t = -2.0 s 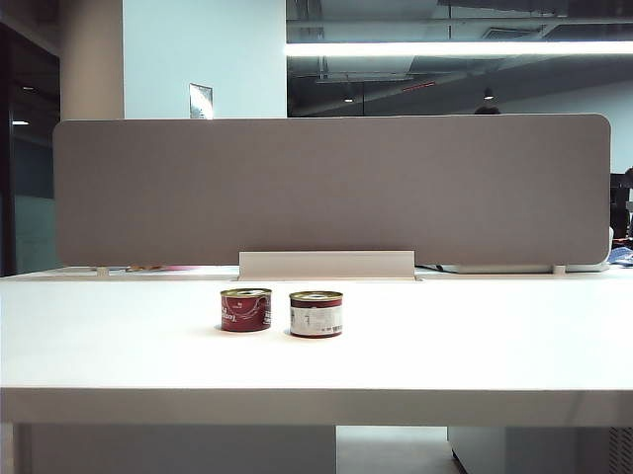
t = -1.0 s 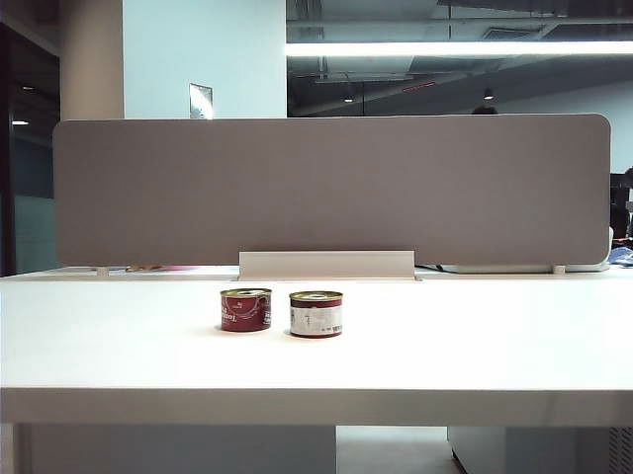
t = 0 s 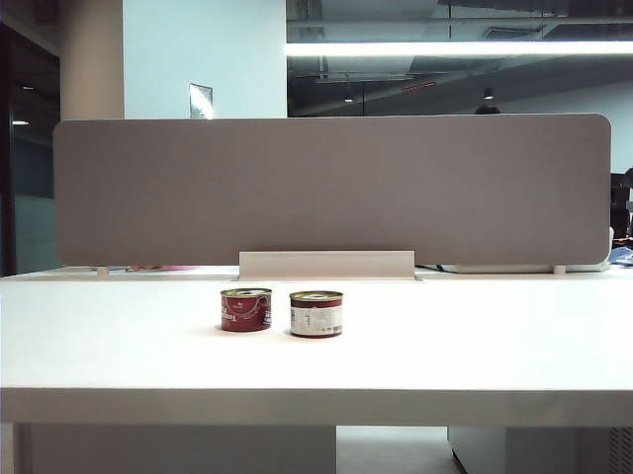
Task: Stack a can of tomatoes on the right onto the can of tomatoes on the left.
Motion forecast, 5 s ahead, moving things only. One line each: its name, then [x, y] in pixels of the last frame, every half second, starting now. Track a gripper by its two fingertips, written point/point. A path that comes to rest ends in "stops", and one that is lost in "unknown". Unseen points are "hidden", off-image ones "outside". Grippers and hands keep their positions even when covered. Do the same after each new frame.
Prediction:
red tomato can with white label: [316, 314] [316, 314] [316, 314] [316, 314] [316, 314] [316, 314] [314, 314] [302, 274] [281, 237] [266, 252] [250, 267]
robot's right gripper: outside [531, 73]/[533, 74] [380, 187]/[401, 193] [309, 256]/[367, 264] [294, 320]/[355, 318] [279, 329]/[342, 320] [283, 319]/[326, 314] [281, 300]/[318, 296] [255, 235]/[291, 234] [229, 259]/[266, 257] [216, 277]/[254, 275]

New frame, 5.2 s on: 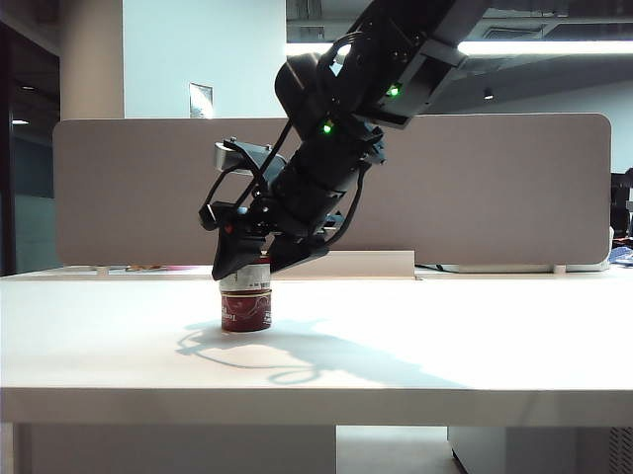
robot's right gripper: [216, 277]/[254, 274] [217, 267]/[255, 264] [221, 277]/[259, 274] [216, 280]/[254, 276] [207, 281]/[267, 275] [209, 250]/[271, 246] [294, 91]/[335, 94] [424, 63]/[425, 63] [576, 86]/[578, 86] outside outside

